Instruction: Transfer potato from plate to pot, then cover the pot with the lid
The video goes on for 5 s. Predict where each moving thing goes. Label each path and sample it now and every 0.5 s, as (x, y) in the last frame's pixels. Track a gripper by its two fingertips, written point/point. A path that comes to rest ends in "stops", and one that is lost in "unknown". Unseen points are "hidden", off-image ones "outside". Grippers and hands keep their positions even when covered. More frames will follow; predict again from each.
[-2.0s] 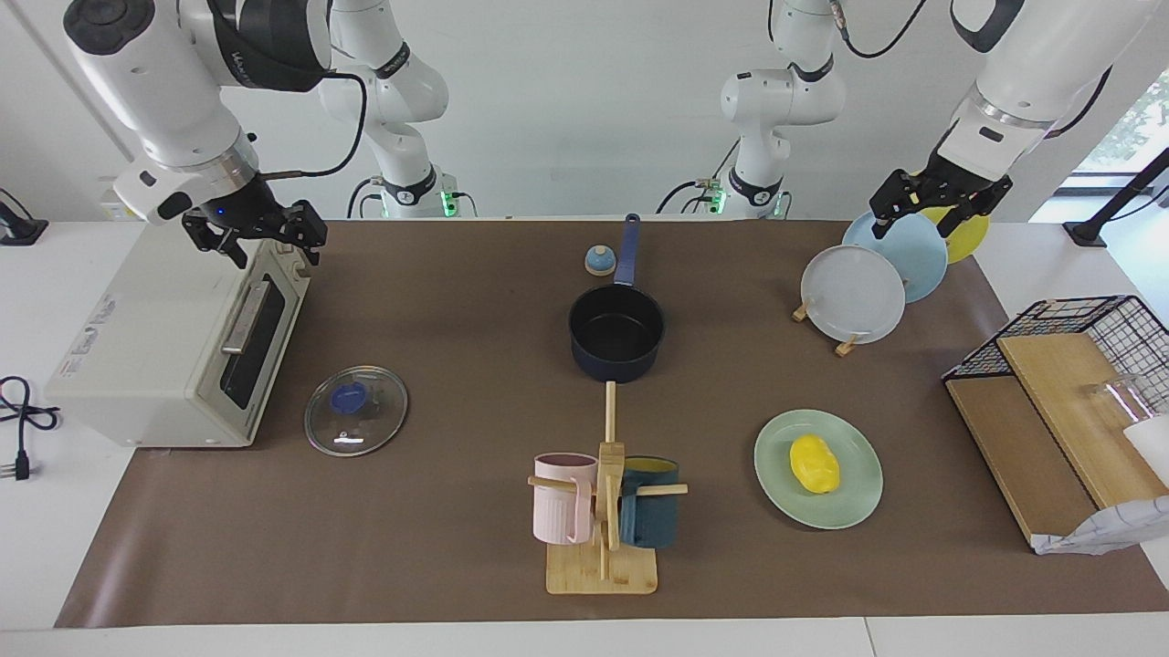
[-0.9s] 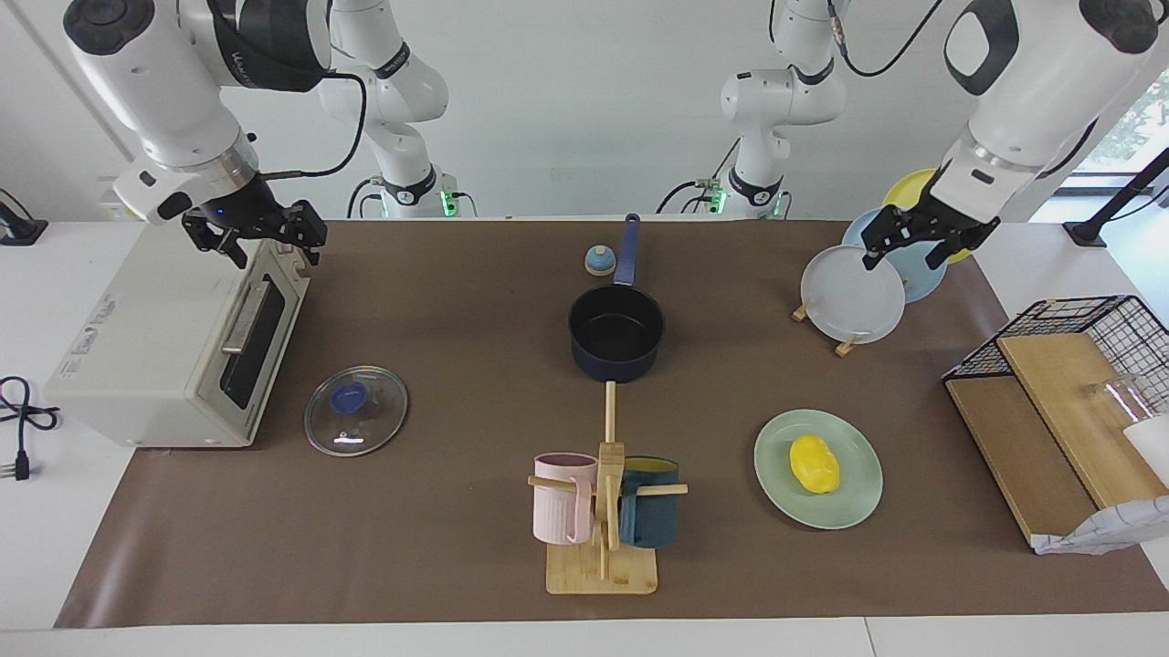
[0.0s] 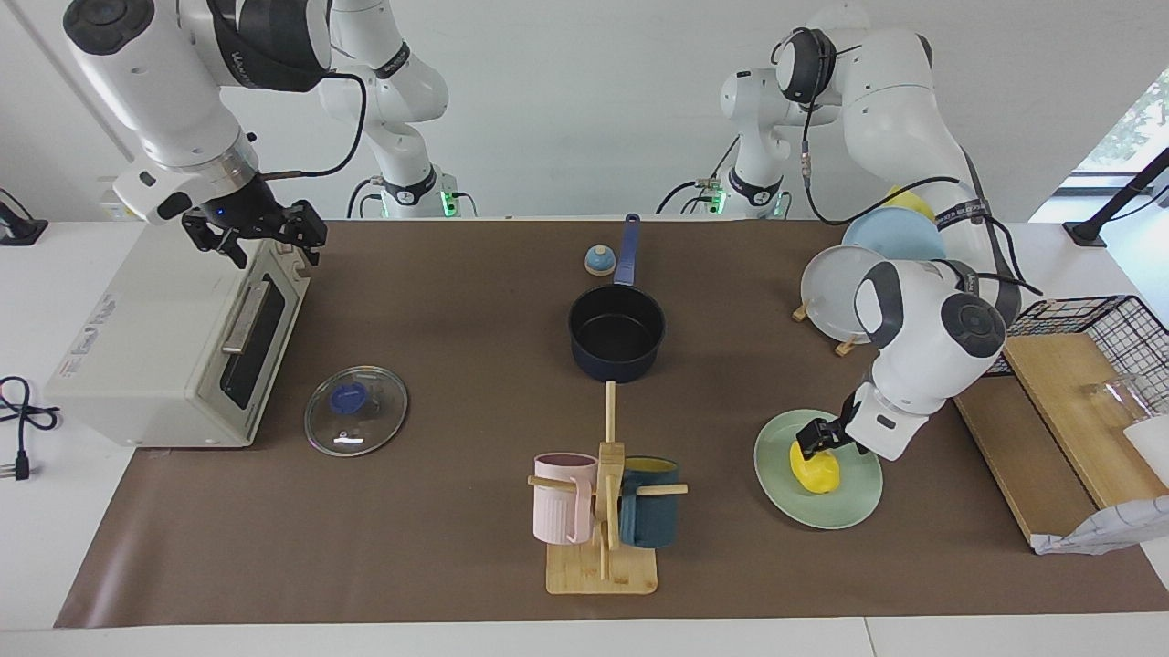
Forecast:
yellow potato: (815, 464) (815, 465) (816, 467) (818, 469) (823, 466) (785, 408) (677, 333) (629, 313) (622, 326) stops
robot's left gripper: (810, 454)/(861, 448) (805, 473)/(856, 467) (797, 474)/(848, 468) (797, 475)/(844, 468) (810, 476)/(843, 471) (796, 396)/(828, 385) (642, 308)/(675, 301) (609, 324)/(639, 319) (605, 337)/(635, 334) (599, 334)/(629, 331) (596, 331)/(630, 329)
robot's right gripper: (246, 264)/(313, 261) (252, 264)/(319, 261) (254, 266)/(322, 262) (287, 317)/(354, 309) (318, 377)/(379, 366) (325, 397)/(382, 383) (322, 410)/(376, 393) (320, 412)/(374, 396) (324, 410)/(375, 395) (331, 410)/(368, 399) (325, 384)/(364, 371)

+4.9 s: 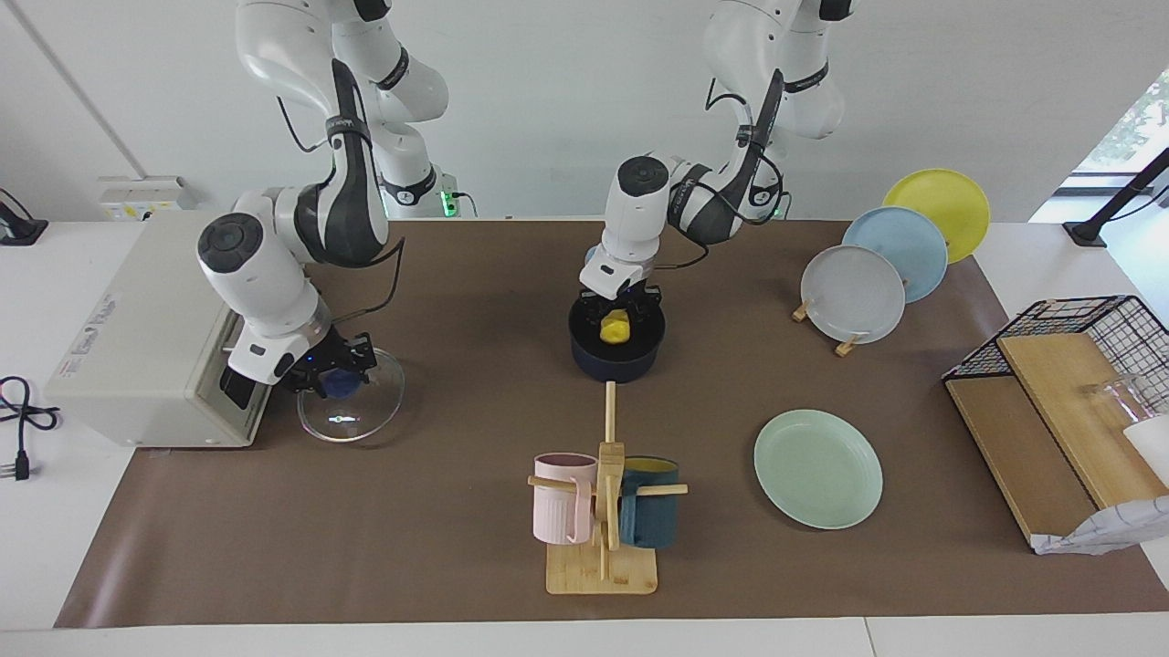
glass lid with blue knob: (351, 394) (376, 338) (428, 324) (540, 303) (598, 301) (616, 304) (613, 313) (613, 317) stops
robot's left gripper: (597, 331)/(628, 329) (593, 329)/(640, 327) (713, 294)/(767, 288) (867, 263)/(926, 260) (873, 247)/(932, 245) (883, 229)/(945, 227) stops
robot's right gripper: (326, 391)/(364, 379) (344, 327)/(386, 313) (398, 319)/(439, 306) (521, 291)/(561, 285) (580, 298)/(618, 293) (602, 294)/(638, 289) (594, 306)/(630, 301) (596, 308)/(631, 304) (601, 305)/(635, 301) (606, 311)/(641, 306) (602, 314)/(636, 310)

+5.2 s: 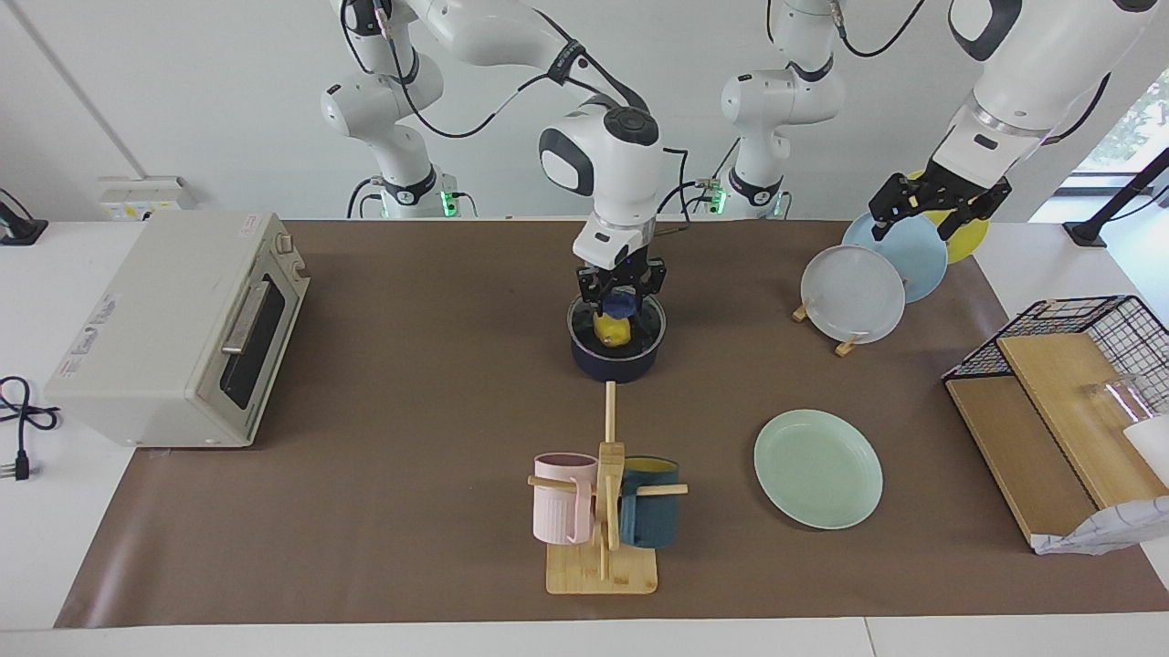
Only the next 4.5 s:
robot's right gripper: (601, 315)/(636, 310) (602, 315)/(636, 311) (594, 314)/(644, 307) (567, 316)/(621, 310) (382, 272)/(450, 268) (298, 247)/(367, 244) (267, 248)/(336, 248) (265, 246)/(332, 245) stops

